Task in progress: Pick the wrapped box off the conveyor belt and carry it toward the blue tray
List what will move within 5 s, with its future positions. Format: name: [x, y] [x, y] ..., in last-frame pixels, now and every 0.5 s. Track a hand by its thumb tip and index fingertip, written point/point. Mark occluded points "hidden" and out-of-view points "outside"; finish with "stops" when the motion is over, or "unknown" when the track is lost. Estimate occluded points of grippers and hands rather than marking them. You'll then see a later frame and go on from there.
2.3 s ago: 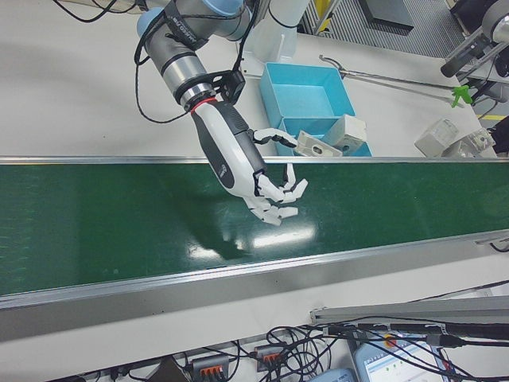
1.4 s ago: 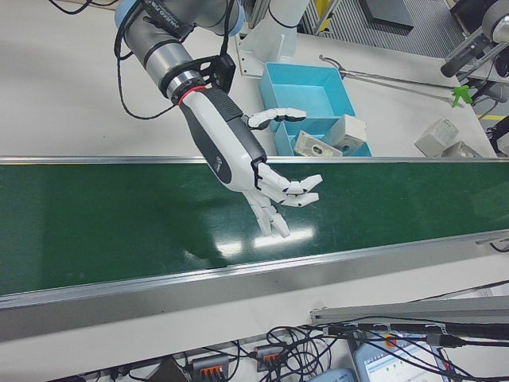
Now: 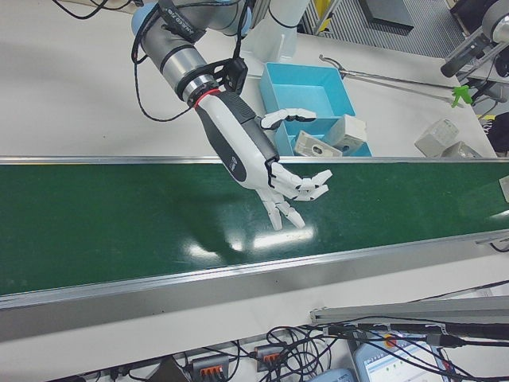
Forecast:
plastic-wrapped white box: [507, 189] [507, 188] [506, 188] [504, 187] [501, 187] [498, 186] [495, 185] [491, 184] [486, 184] [481, 184] [477, 184]
white five-fingered robot hand: [316, 116]/[330, 172] [318, 129]/[332, 163] [318, 138]/[332, 163] [317, 139]/[331, 176] [318, 139]/[332, 180] [321, 137]/[335, 177] [317, 140]/[331, 180] [307, 147]/[318, 188] [305, 139]/[315, 188] [305, 132]/[317, 199] [307, 133]/[317, 198]

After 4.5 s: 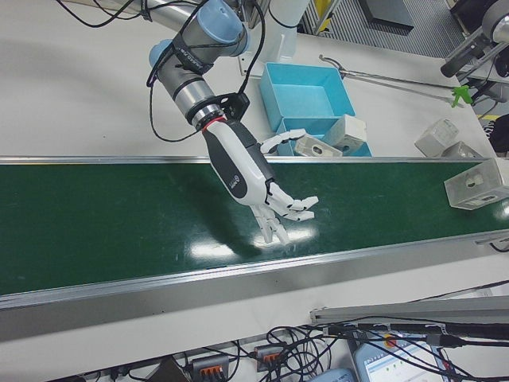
plastic-wrapped white box: [481, 184] [477, 184] [470, 184] [463, 184] [456, 184] [448, 184] [440, 185] [432, 185] [424, 185] [415, 186] [406, 186]
white five-fingered robot hand: [305, 132]/[317, 199] [307, 133]/[317, 198] [306, 145]/[316, 197] [299, 158]/[303, 186] [291, 167]/[287, 171] [293, 165]/[285, 173] [294, 162]/[282, 174] [294, 162]/[282, 175] [293, 163]/[284, 175] [300, 155]/[300, 189] [306, 147]/[316, 203]

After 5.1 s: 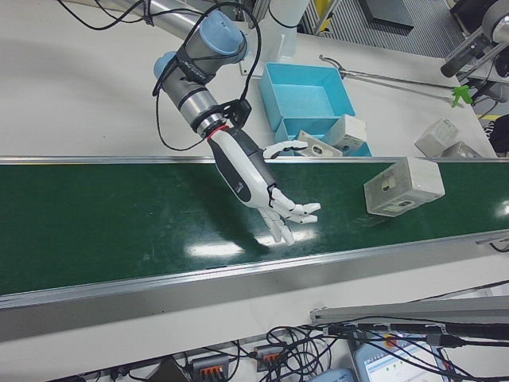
plastic-wrapped white box: [404, 186] [394, 187] [384, 187] [374, 187] [364, 188] [354, 188] [344, 187] [335, 186] [326, 184] [320, 179] [328, 155]
white five-fingered robot hand: [307, 145]/[320, 206] [315, 150]/[328, 208] [321, 154]/[334, 209] [321, 153]/[335, 208] [321, 153]/[335, 206] [321, 153]/[336, 205] [321, 152]/[336, 205] [321, 152]/[336, 204] [320, 152]/[335, 202] [311, 151]/[332, 194] [313, 130]/[337, 171]

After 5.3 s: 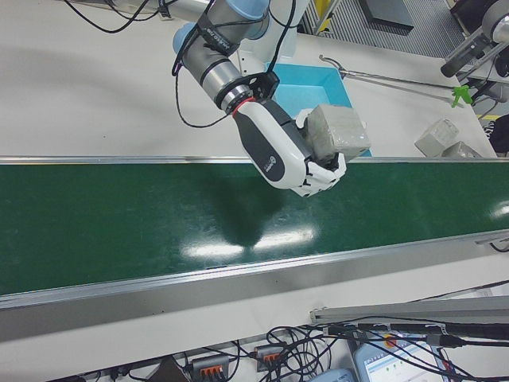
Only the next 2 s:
plastic-wrapped white box: [336, 137] [341, 120] [346, 103] [350, 92] [348, 109]
white five-fingered robot hand: [317, 114]/[341, 154] [324, 98]/[346, 137] [331, 83]/[350, 120] [338, 70]/[356, 107] [349, 73]/[369, 115]

